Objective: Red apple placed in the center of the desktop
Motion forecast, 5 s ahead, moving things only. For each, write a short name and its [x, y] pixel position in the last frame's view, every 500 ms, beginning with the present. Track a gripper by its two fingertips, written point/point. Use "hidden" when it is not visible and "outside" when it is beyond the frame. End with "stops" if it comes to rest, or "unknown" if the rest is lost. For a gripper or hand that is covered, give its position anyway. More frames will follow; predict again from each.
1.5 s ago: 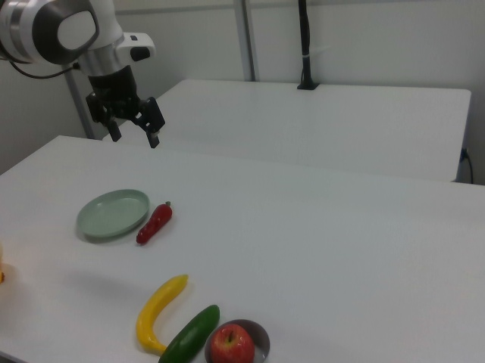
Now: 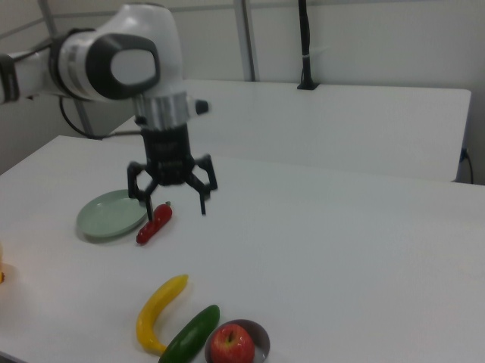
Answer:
red apple: [232, 346] [232, 346] [232, 346] [232, 347] [231, 347] [232, 344] [232, 340] [223, 308] [203, 247] [198, 231] [192, 214]
gripper: [202, 212]/[154, 217] [221, 273]/[170, 277] [244, 316]/[196, 326] [255, 337]/[208, 353] [251, 341]/[211, 356] [249, 343]/[214, 356] [251, 343]/[215, 356] [249, 310]/[211, 319] [219, 238]/[181, 242] [192, 206]/[159, 203] [202, 205]/[174, 200]

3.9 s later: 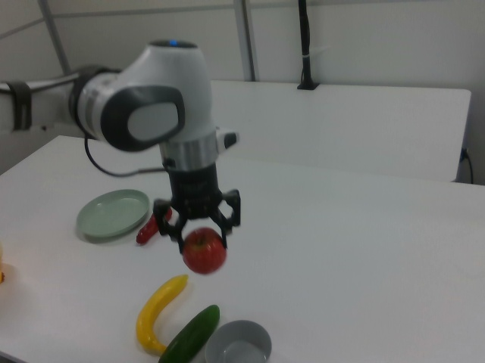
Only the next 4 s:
red apple: [204, 250] [199, 234] [193, 217] [193, 213] [197, 219] [200, 225] stops
gripper: [225, 249]/[188, 254] [196, 208]/[161, 206] [200, 203]/[171, 199] [209, 219]/[183, 214] [213, 226]/[188, 222] [215, 225]/[185, 220] [214, 202]/[182, 197] [185, 159]/[150, 151] [143, 152]/[113, 140]

